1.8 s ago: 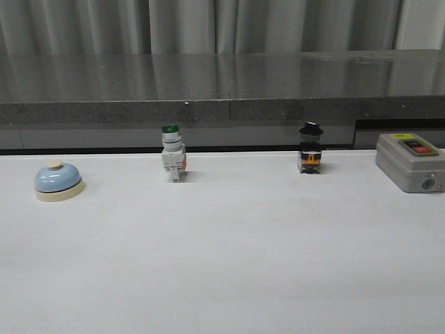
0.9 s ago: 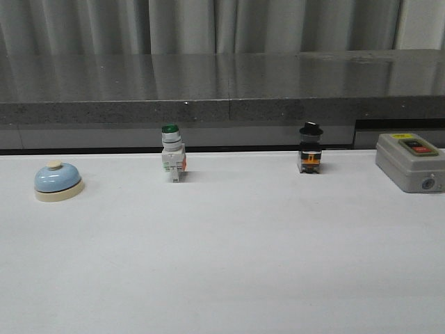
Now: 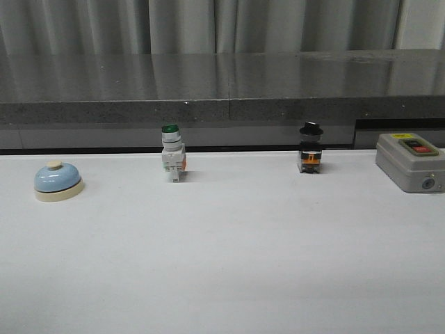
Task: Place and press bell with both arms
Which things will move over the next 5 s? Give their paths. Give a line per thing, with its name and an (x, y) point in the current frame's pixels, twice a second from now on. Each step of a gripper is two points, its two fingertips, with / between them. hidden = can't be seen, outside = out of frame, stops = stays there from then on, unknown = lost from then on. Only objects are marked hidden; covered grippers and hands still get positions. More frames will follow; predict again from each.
blue call bell: (59, 182) (59, 182) (59, 182) (59, 182) (59, 182) (59, 182) (57, 182) (54, 170) (81, 102) (125, 121) (171, 164)
left gripper: outside outside outside (0, 81)/(55, 79) (10, 121)/(70, 119) (22, 171)/(83, 167) (31, 187)/(81, 184) (32, 177)/(75, 174) (56, 105)/(103, 106) (100, 121)/(149, 127) (146, 162)/(197, 173)

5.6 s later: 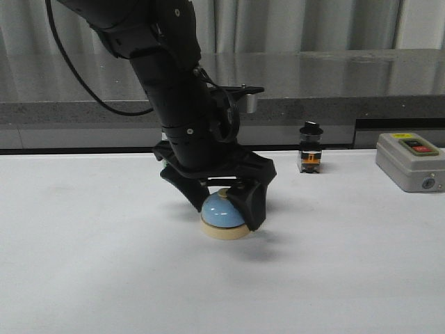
left gripper: (202, 212)/(255, 229) (199, 187)/(261, 205) (139, 75)/(195, 75) (23, 40)/(49, 40) outside outside outside outside outside outside outside

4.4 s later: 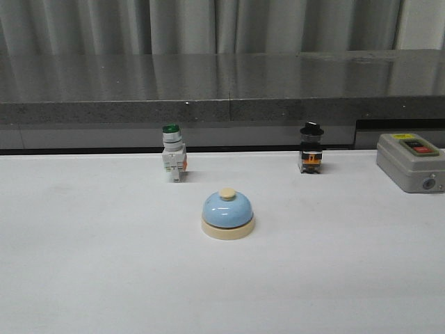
right gripper: outside outside outside outside outside outside outside outside outside (299, 142)/(303, 143) (263, 163)/(267, 163)

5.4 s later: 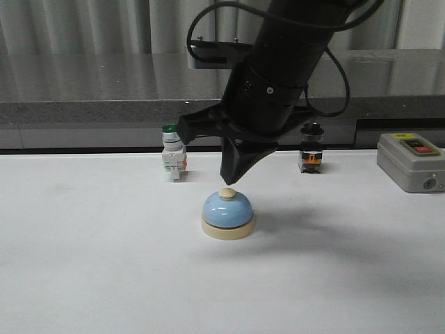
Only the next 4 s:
right gripper: (227, 184)/(230, 184) (230, 183)/(234, 183) (292, 110)/(296, 110) outside outside outside outside outside outside

